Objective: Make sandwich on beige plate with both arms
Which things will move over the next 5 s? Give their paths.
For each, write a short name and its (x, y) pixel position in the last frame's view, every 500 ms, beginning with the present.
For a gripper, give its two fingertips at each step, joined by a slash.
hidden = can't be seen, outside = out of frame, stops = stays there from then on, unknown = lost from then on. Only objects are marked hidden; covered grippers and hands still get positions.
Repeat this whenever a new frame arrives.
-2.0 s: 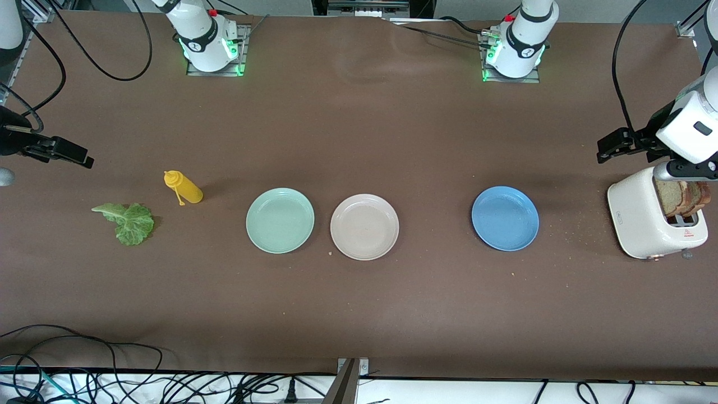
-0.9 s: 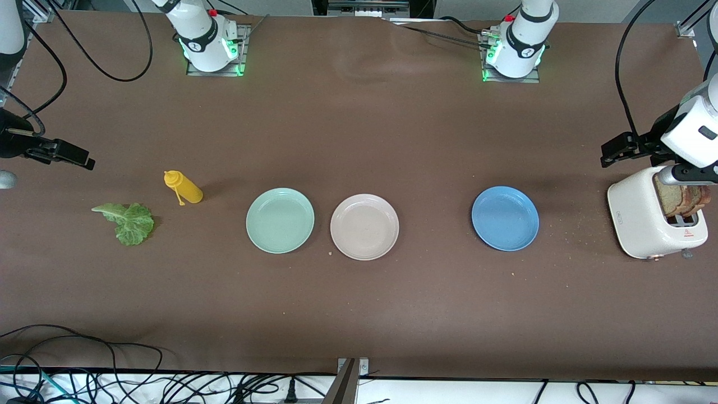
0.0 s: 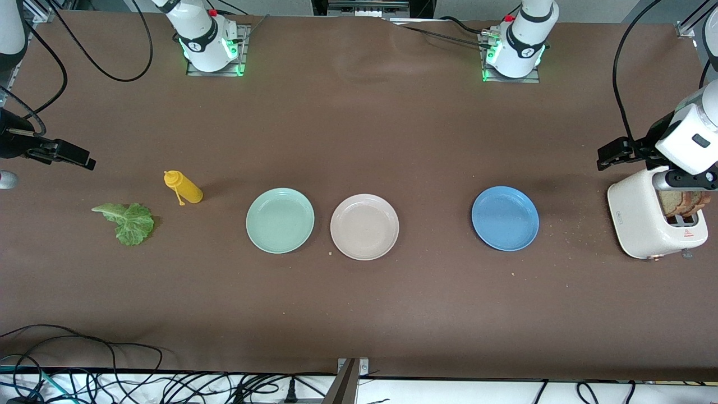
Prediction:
robot's right gripper: (53, 162)/(91, 167) (53, 162)/(92, 167) (54, 162)/(92, 167) (54, 162)/(93, 167) (54, 162)/(93, 167) (54, 162)/(93, 167) (55, 162)/(93, 167) (55, 162)/(93, 167) (57, 163)/(95, 168) (67, 170)/(104, 175) (65, 170)/(102, 175)

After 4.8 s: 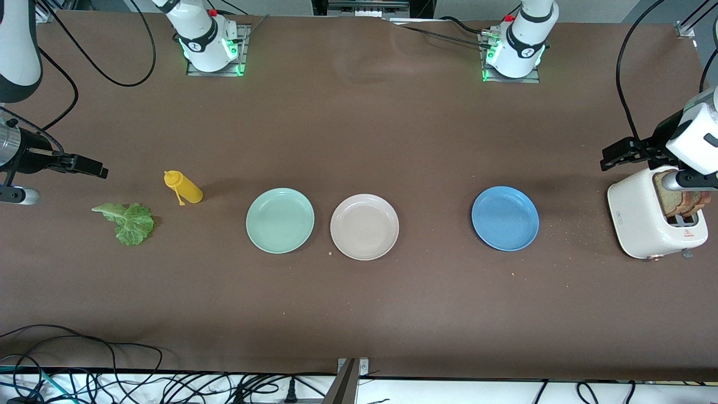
robot's left gripper: (603, 166)/(647, 165) (603, 167)/(647, 165) (605, 170)/(648, 168) (623, 171)/(667, 168) (619, 171)/(664, 168) (615, 171)/(660, 168) (594, 169)/(639, 169) stops
robot's right gripper: (68, 170)/(104, 175) (54, 169)/(92, 174) (49, 166)/(88, 172) stops

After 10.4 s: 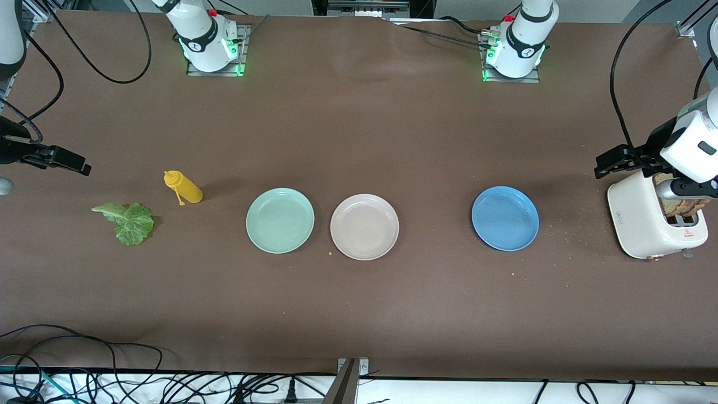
robot's left gripper: (598, 173)/(642, 172) (598, 173)/(642, 172) (598, 173)/(642, 172) (598, 173)/(642, 172) (598, 173)/(642, 172) (598, 173)/(643, 172) (593, 178)/(636, 178) (599, 195)/(642, 193) (653, 195)/(695, 191) (677, 203)/(716, 196) (668, 204)/(705, 197)

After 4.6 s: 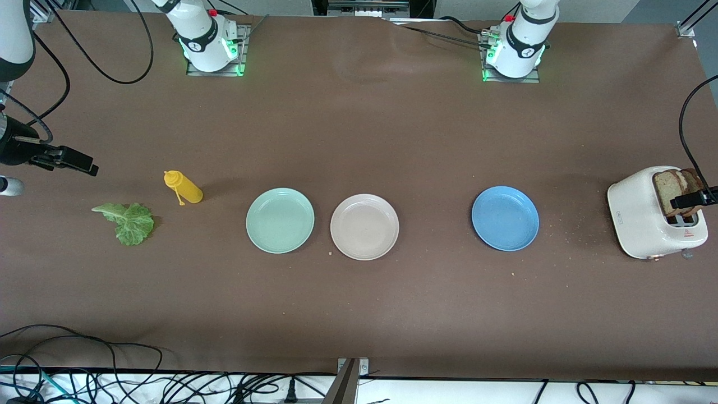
bread slice: (665, 194) (665, 194) (665, 194) (665, 194) (665, 194) (665, 194) (667, 194) (676, 194) (674, 192) (615, 198) (521, 203)
robot's left gripper: (674, 204)/(712, 196) (667, 203)/(704, 196) (661, 199)/(697, 192) (662, 197)/(697, 189) (655, 197)/(689, 190) (655, 195)/(677, 192) (669, 192)/(674, 192) (680, 191)/(685, 191) (693, 187)/(698, 187) (635, 193)/(638, 193) (534, 202)/(536, 202)

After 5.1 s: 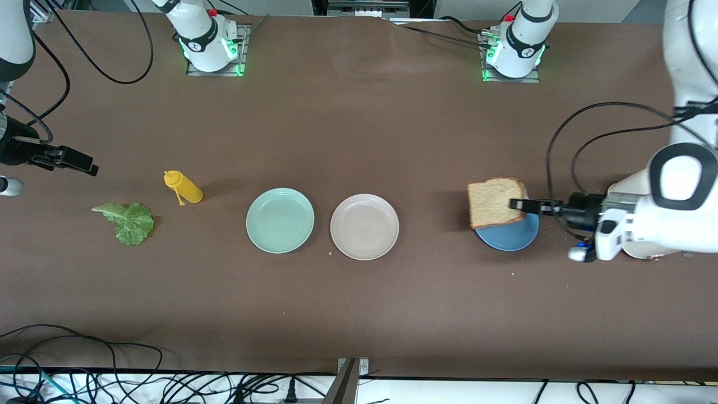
bread slice: (497, 203) (439, 216) (392, 226) (378, 228) (365, 230) (369, 232) stops
robot's left gripper: (512, 202)/(514, 202) (447, 217)/(448, 217) (400, 227)/(402, 228) (384, 228)/(386, 228) (374, 228)/(376, 228) (379, 231)/(385, 233) (391, 238)/(405, 244) (402, 244)/(419, 248) (451, 255)/(473, 256) (519, 257)/(546, 255) (585, 243)/(618, 240)
robot's right gripper: (55, 168)/(94, 173) (55, 168)/(94, 173) (55, 168)/(94, 173) (55, 168)/(94, 173) (55, 168)/(94, 173) (55, 168)/(94, 173) (55, 168)/(94, 173) (62, 171)/(99, 176) (63, 191)/(100, 197) (81, 217)/(115, 222) (99, 230)/(130, 233)

